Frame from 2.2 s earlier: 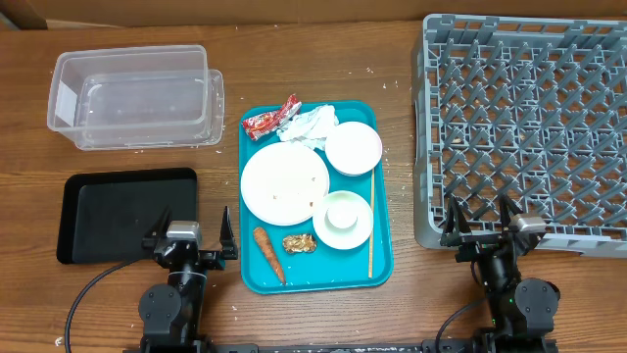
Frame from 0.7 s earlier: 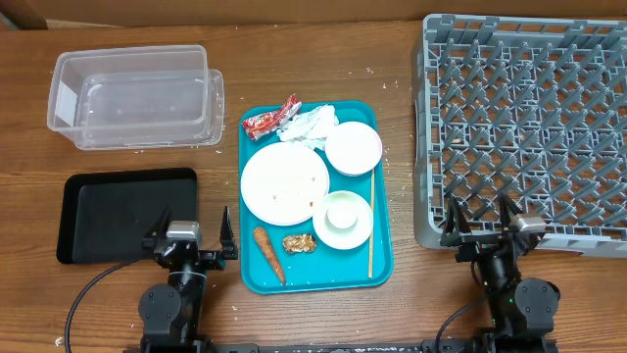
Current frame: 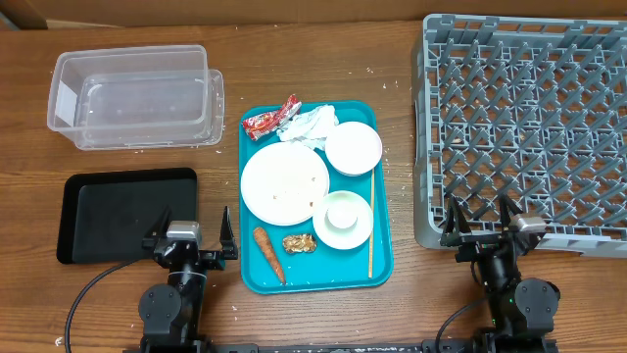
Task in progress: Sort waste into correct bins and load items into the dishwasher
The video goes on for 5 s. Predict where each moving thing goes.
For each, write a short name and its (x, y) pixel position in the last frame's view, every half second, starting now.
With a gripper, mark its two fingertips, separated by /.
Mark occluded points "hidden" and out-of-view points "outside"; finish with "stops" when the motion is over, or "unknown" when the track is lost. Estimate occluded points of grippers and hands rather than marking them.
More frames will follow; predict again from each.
white bowl: (343, 220) (343, 220) (343, 220) (343, 220) (343, 220) (343, 220) (343, 220) (343, 220) (343, 220) (339, 224) (334, 230)
robot's right gripper: (452, 198)/(501, 195) (452, 198)/(501, 195) (448, 198)/(493, 185) (447, 226)/(470, 191) (449, 208)/(479, 177) (388, 166)/(424, 156) (331, 223)/(373, 207) (332, 227)/(373, 210) (321, 226)/(360, 208) (309, 241)/(347, 220) (317, 235)/(348, 223)

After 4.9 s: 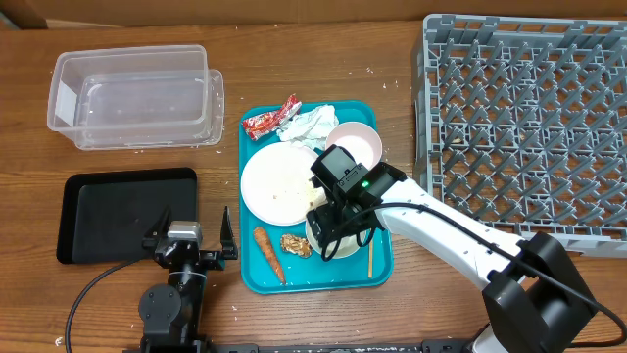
white cup: hidden hidden hidden hidden (604, 109) (615, 132) (608, 139) stops
robot's right gripper: (316, 236)/(348, 223) (318, 230)/(345, 220) (320, 182)/(350, 173) (484, 73)/(517, 83) outside outside (609, 97)/outside (440, 106)/(483, 120) (329, 231)/(363, 217) (304, 260)/(332, 238) (309, 258)/(332, 235)

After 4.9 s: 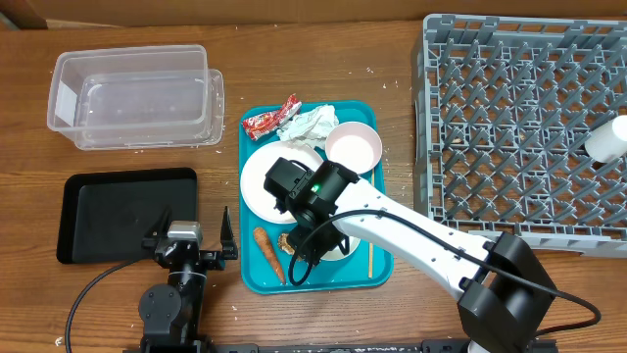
white bowl: (330, 230) (336, 230) (341, 230) (347, 229) (426, 167) (504, 104) (583, 41) (583, 44) (582, 47) (582, 53) (581, 73)
robot's right gripper: (309, 257)/(332, 235) (319, 268)/(340, 248) (330, 266)/(337, 259) (325, 250)/(326, 250) (340, 146)/(340, 146) (522, 36)/(522, 36) (582, 35)/(582, 35) (569, 42)/(569, 42) (576, 44)/(576, 44) (594, 47)/(595, 49) outside

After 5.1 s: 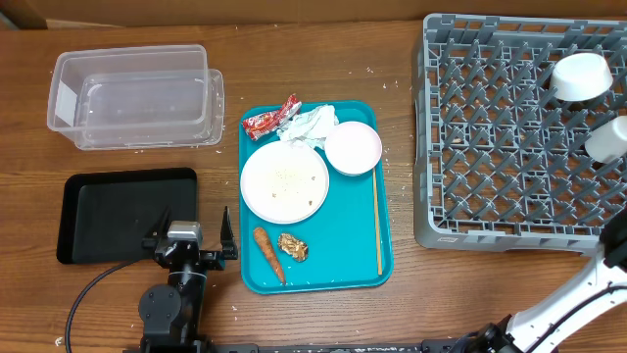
robot's right gripper: outside outside (577, 57)/(577, 57) (612, 79)/(612, 79) outside (509, 24)/(543, 51) (364, 97)/(403, 92) (313, 151)/(344, 147) (324, 139)/(345, 139) (324, 140)/(343, 141) (323, 142)/(339, 143)

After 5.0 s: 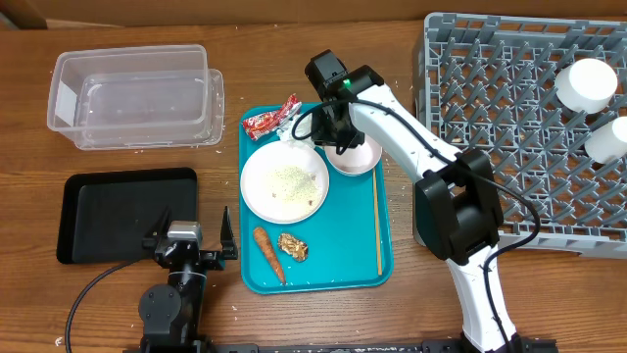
pale pink bowl: (353, 148) (372, 129) (391, 111) (434, 94) (538, 83) (553, 83) (544, 87) (536, 90) (538, 118) (540, 125) (541, 126)
robot's right gripper: (323, 142)/(339, 143) (328, 146)/(335, 147) (331, 133)/(332, 133) (436, 63)/(436, 64) (565, 63)/(565, 63) (548, 63)/(548, 63) (541, 72)/(541, 72) (552, 81)/(552, 82) (589, 92)/(595, 102) (597, 101)/(604, 111) (524, 78)/(547, 99)

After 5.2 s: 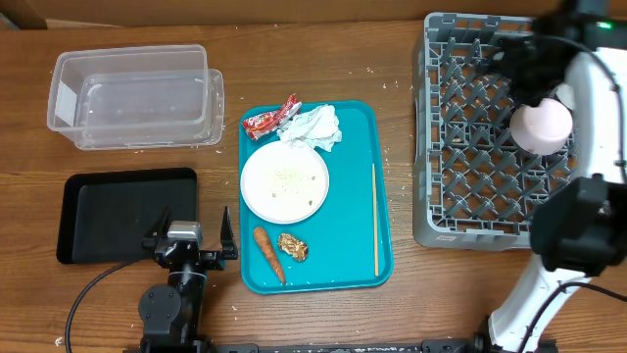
robot's left gripper: (171, 207)/(224, 208) (171, 207)/(224, 208) (171, 207)/(224, 208) (172, 207)/(225, 208) (202, 192)/(246, 215) (224, 167)/(267, 187) (310, 152)/(339, 159) (313, 147)/(361, 159) (306, 160)/(349, 174) (310, 184)/(342, 198) (317, 186)/(338, 197)
robot's right gripper: (474, 71)/(506, 91) (399, 66)/(445, 74) (506, 56)/(549, 79) stops

